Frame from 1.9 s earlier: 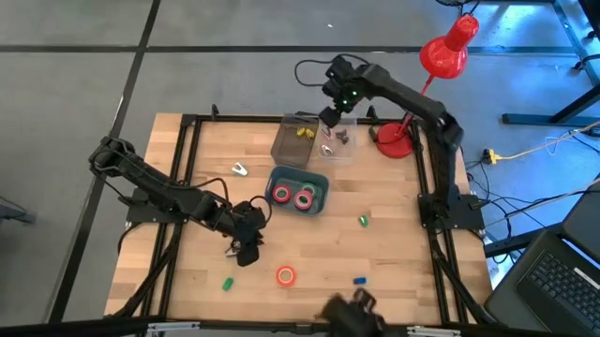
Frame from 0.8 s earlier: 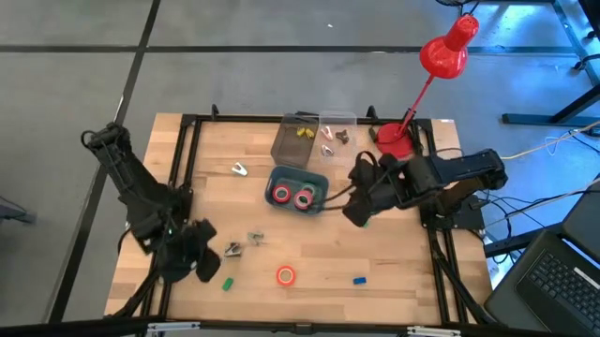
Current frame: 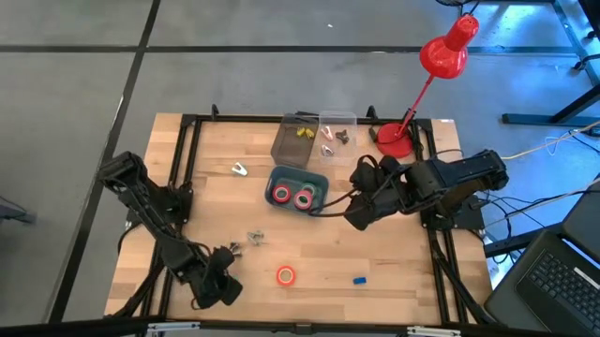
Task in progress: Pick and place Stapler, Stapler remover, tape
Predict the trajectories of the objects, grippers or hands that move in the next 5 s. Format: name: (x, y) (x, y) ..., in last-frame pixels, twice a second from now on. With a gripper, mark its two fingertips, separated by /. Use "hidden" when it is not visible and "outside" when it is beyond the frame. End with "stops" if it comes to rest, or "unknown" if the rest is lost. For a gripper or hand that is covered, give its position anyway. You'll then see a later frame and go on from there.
small green stapler: hidden hidden hidden hidden (275, 163) hidden hidden (303, 158) stops
robot's left gripper: (225, 282)/(231, 288) (223, 280)/(232, 287) (229, 288)/(232, 291) (254, 246)/(256, 249) (279, 149)/(280, 152) (297, 140)/(298, 143) (300, 147)/(302, 151) (300, 136)/(306, 148) (303, 103)/(308, 116) (259, 124)/(260, 140) (252, 168)/(251, 181)
robot's right gripper: (350, 196)/(360, 183) (351, 197)/(361, 183) (351, 193)/(361, 179) (351, 193)/(360, 179) (350, 181)/(360, 167) (363, 152)/(374, 139) (380, 129)/(392, 116) (392, 117)/(404, 104) (392, 119)/(404, 107) (391, 121)/(403, 110) (390, 123)/(402, 112)

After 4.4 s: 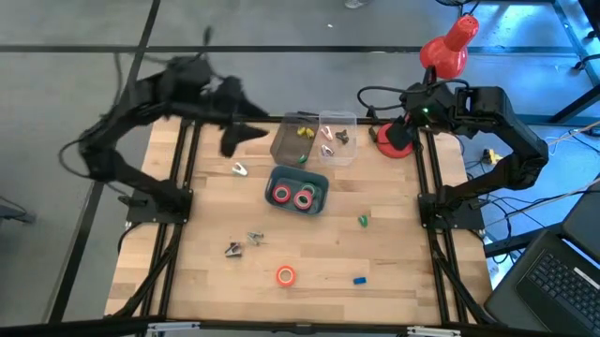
white staple remover: (240, 169) (240, 169) (240, 169) (240, 169) hidden hidden hidden hidden hidden (284, 136) (312, 121)
robot's left gripper: (268, 116)/(269, 133) (252, 161)/(249, 175) (239, 177)/(245, 185) (238, 173)/(237, 188) (240, 168)/(232, 179) (244, 167)/(235, 176) (244, 169)/(236, 178) (242, 171)/(240, 174) (258, 170)/(257, 174) (287, 129)/(288, 134) (316, 122)/(316, 126)
robot's right gripper: (391, 120)/(404, 109) (390, 123)/(402, 112) (389, 124)/(401, 113) (389, 124)/(401, 113) (389, 124)/(401, 113) (390, 124)/(401, 112) (392, 120)/(404, 108) (393, 119)/(404, 108) (393, 119)/(405, 108) (394, 119)/(406, 107) (367, 116)/(376, 103)

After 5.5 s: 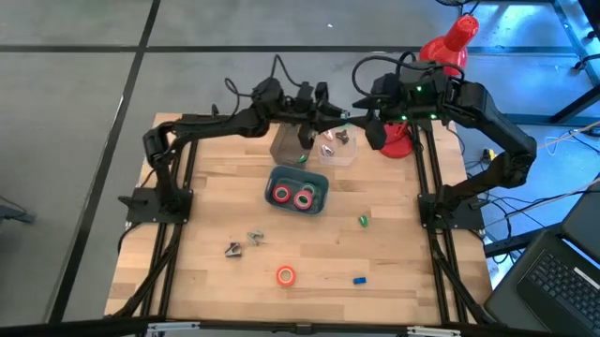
white staple remover: (344, 115) (349, 113) (351, 113) hidden hidden (356, 133) hidden hidden hidden hidden (330, 137)
robot's left gripper: (348, 115)/(347, 120) (353, 115)/(352, 119) (354, 117)/(353, 122) (354, 119)/(352, 124) (354, 120)/(353, 125) (353, 126)/(352, 136) (333, 144)/(335, 155) (322, 143)/(325, 153) (321, 143)/(324, 152) (321, 143)/(324, 152) (307, 141)/(310, 151)
robot's right gripper: (348, 120)/(353, 106) (344, 119)/(350, 105) (339, 120)/(344, 108) (341, 118)/(343, 111) (342, 119)/(344, 114) (350, 125)/(352, 120) (346, 138)/(348, 134) (337, 137)/(339, 135) (330, 138)/(332, 135) (328, 140)/(336, 132) (335, 131)/(342, 122)

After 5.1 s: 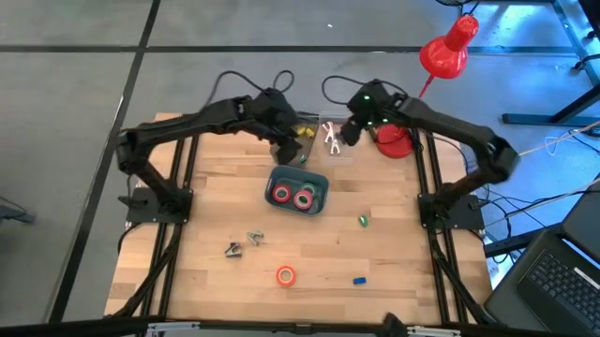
orange tape roll: (286, 275) (286, 275) (286, 275) (286, 275) (286, 275) (286, 275) (286, 275) (288, 276) (291, 277) (294, 274) (296, 256)
robot's left gripper: (298, 138)/(302, 148) (258, 168)/(261, 176) (246, 215)/(248, 222) (263, 250)/(261, 260) (271, 263)/(265, 273) (278, 268)/(271, 277) (281, 265)/(274, 273) (277, 275)/(267, 281) (284, 281)/(274, 287) (293, 278)/(284, 283) (291, 269)/(289, 271)
robot's right gripper: (341, 128)/(348, 120) (377, 146)/(386, 139) (389, 157)/(398, 150) (388, 158)/(397, 151) (386, 157)/(395, 149) (382, 153)/(391, 146) (382, 153)/(391, 146) (382, 153)/(391, 146) (382, 153)/(391, 146) (383, 154)/(392, 146) (388, 157)/(397, 150)

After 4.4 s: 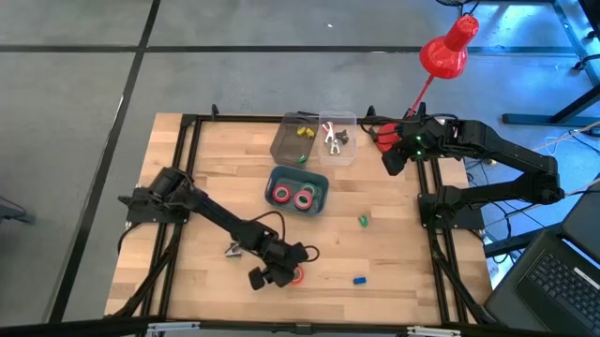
orange tape roll: (294, 274) (294, 271) (302, 196) (302, 195) (303, 195) (299, 192) (295, 189) (291, 186) stops
robot's left gripper: (293, 277)/(284, 282) (291, 275)/(289, 276) (300, 203)/(299, 205) (300, 132)/(300, 134) (298, 186)/(298, 187) (293, 196)/(292, 198) (289, 190)/(288, 193) (288, 186)/(285, 198) (265, 207)/(263, 220) (256, 216)/(253, 230) (267, 206)/(265, 218)
robot's right gripper: (383, 154)/(392, 146) (387, 156)/(396, 149) (389, 158)/(398, 150) (386, 156)/(396, 149) (388, 153)/(398, 145) (388, 154)/(398, 146) (388, 154)/(398, 146) (388, 154)/(397, 146) (389, 157)/(398, 149) (385, 172)/(394, 165) (370, 208)/(379, 204)

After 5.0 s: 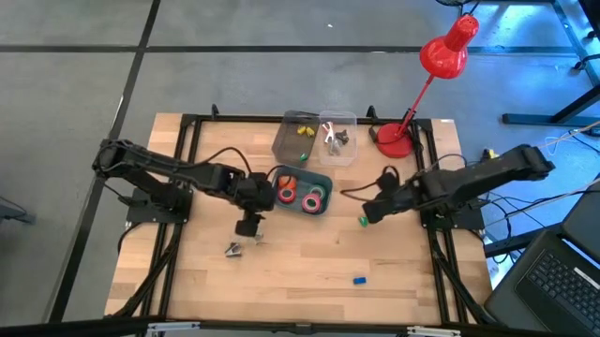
small green stapler: (364, 221) hidden hidden hidden (338, 183) (328, 172) (320, 163) (312, 157) (311, 156) (311, 156) hidden
robot's left gripper: (267, 206)/(265, 218) (268, 205)/(266, 216) (268, 205)/(266, 216) (268, 205)/(266, 216) (278, 203)/(276, 214) (318, 157)/(316, 167) (318, 153)/(315, 163) (318, 152)/(315, 162) (317, 155)/(316, 158) (317, 152)/(316, 156) (306, 142)/(306, 144)
robot's right gripper: (370, 208)/(379, 204) (362, 220)/(371, 214) (359, 224)/(368, 219) (363, 224)/(365, 222) (343, 205)/(345, 203) (327, 174)/(329, 172) (319, 165)/(320, 162) (311, 162)/(312, 159) (311, 163)/(312, 160) (322, 161)/(326, 151) (374, 159)/(389, 146)

